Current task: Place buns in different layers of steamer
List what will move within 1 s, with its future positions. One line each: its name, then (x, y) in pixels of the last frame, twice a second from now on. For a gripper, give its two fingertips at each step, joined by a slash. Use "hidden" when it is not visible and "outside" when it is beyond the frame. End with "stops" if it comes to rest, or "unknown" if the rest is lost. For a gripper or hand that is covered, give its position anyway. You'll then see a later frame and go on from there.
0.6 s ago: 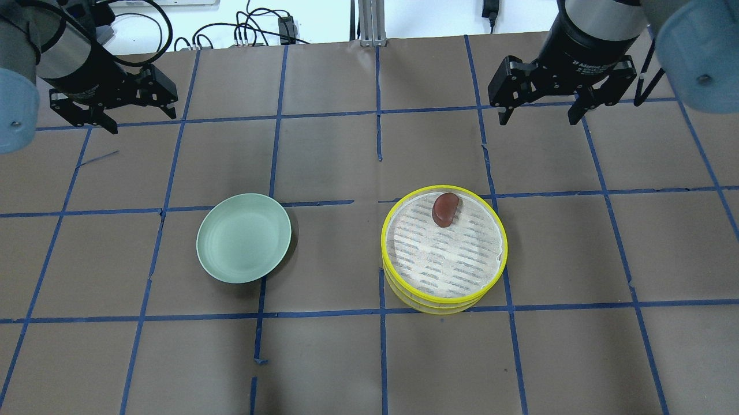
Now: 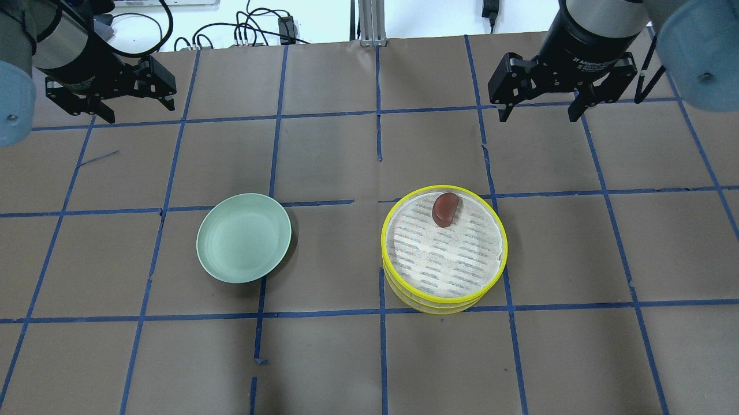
robot's left gripper: (116, 118)/(171, 106) (119, 123)/(174, 113) (100, 133)/(160, 123)

